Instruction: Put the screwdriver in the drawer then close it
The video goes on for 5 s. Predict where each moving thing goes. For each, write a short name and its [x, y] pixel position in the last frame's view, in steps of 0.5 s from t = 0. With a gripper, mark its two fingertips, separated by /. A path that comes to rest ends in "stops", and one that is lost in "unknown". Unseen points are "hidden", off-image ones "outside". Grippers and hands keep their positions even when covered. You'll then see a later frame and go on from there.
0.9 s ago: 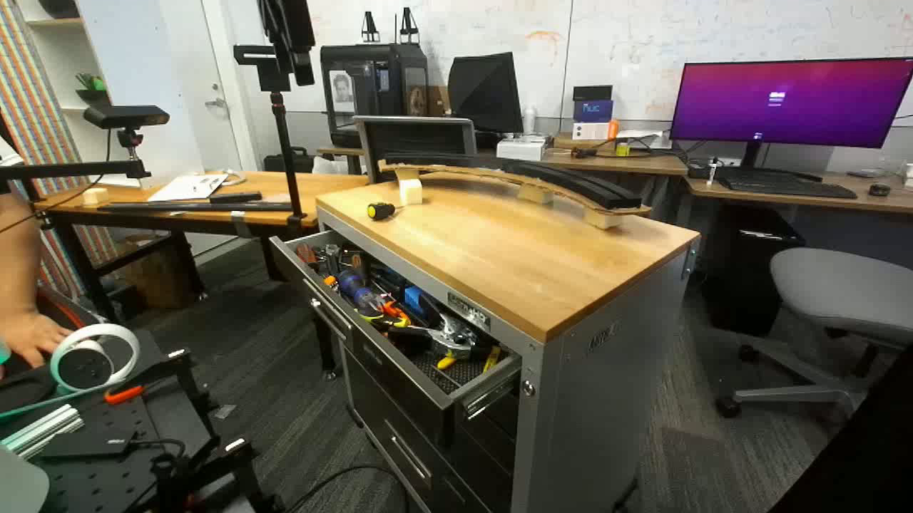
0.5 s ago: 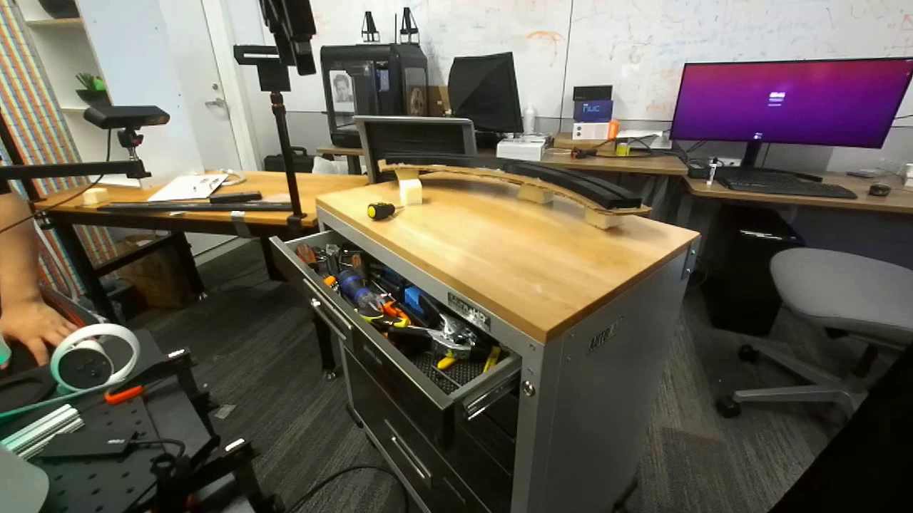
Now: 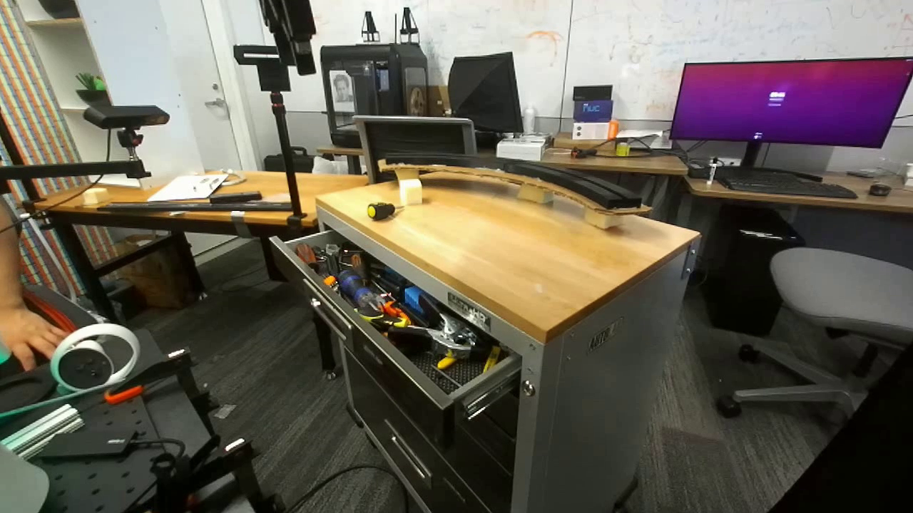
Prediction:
stubby black and yellow screwdriver: [381, 211] [381, 211] [381, 211] [381, 211] [375, 212] [365, 215] [328, 231] [317, 251] [326, 259] stops
gripper: [309, 75]/[291, 65] [309, 94]/[291, 86] [338, 185]/[317, 173] [380, 213]/[358, 206] [397, 219]/[381, 215] [376, 223]/[366, 220] [336, 237]/[325, 233] [315, 242]/[302, 237] [318, 243]/[299, 237] [283, 276]/[271, 270] [304, 302]/[304, 301]

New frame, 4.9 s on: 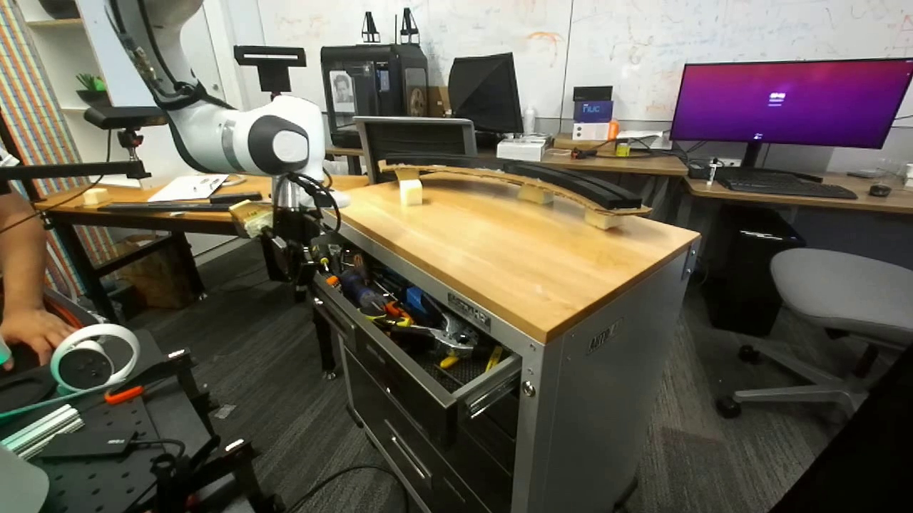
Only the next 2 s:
black metal tool drawer: [398, 321] [421, 310] [432, 305] [441, 301] [441, 301]
gripper: [301, 302]/[300, 301] [335, 291]/[334, 290] [360, 272]/[359, 272] [355, 276]/[350, 273] [304, 272]/[291, 266]

